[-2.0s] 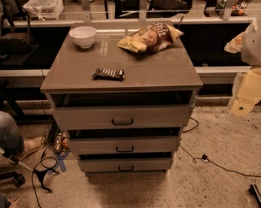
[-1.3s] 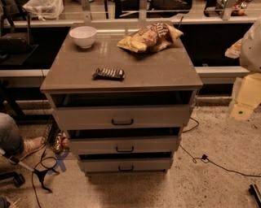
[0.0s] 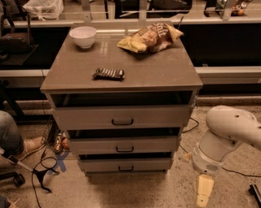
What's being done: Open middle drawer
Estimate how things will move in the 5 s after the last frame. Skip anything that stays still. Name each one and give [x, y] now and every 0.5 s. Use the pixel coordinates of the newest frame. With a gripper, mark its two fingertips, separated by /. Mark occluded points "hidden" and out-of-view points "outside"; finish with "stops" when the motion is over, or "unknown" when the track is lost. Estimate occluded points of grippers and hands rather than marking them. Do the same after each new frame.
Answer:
robot gripper: [184, 157]/[200, 206] [183, 155]/[197, 204] [171, 146]/[181, 190] [160, 139]/[167, 178] [157, 135]/[164, 175] [153, 132]/[160, 172] [146, 131]/[153, 169] [143, 131]/[150, 166] [145, 133]/[149, 159] [146, 135]/[148, 153] [147, 136]/[148, 151]

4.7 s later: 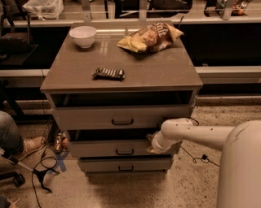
gray drawer with black handle: [124, 144] [124, 144] [124, 144] [124, 144] [124, 144] [124, 144] [124, 144] [124, 146] [124, 149] [124, 152] [124, 152]
robot gripper: [147, 136]/[148, 151] [147, 136]/[148, 151] [147, 136]/[148, 154] [147, 136]/[149, 158] [147, 136]/[149, 163] [147, 134]/[152, 169] [146, 135]/[151, 169] [146, 140]/[148, 164] [146, 147]/[148, 163] [147, 152]/[148, 165] [147, 152]/[148, 165]

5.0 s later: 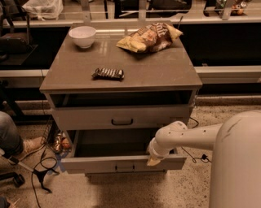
gray drawer with black handle: [124, 152] [124, 152] [124, 152] [124, 152] [124, 152] [124, 152] [124, 154] [124, 157] [124, 160] stops
robot gripper: [147, 152]/[148, 165] [148, 152]/[149, 165] [148, 152]/[149, 165] [150, 144]/[154, 177] [152, 143]/[157, 183] [153, 148]/[159, 183] [155, 155]/[158, 178] [156, 164]/[158, 177] [158, 168]/[159, 181] [159, 170]/[160, 182] [159, 170]/[161, 184]

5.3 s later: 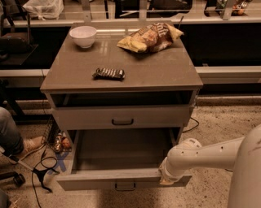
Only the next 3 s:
gray drawer with black handle: [124, 161] [124, 162] [124, 162] [124, 162] [124, 165] stops
robot gripper: [159, 170]/[161, 184] [162, 168]/[164, 193] [165, 161]/[170, 206] [166, 169]/[169, 198] [168, 180]/[168, 193] [169, 173]/[171, 203] [171, 164]/[174, 206]

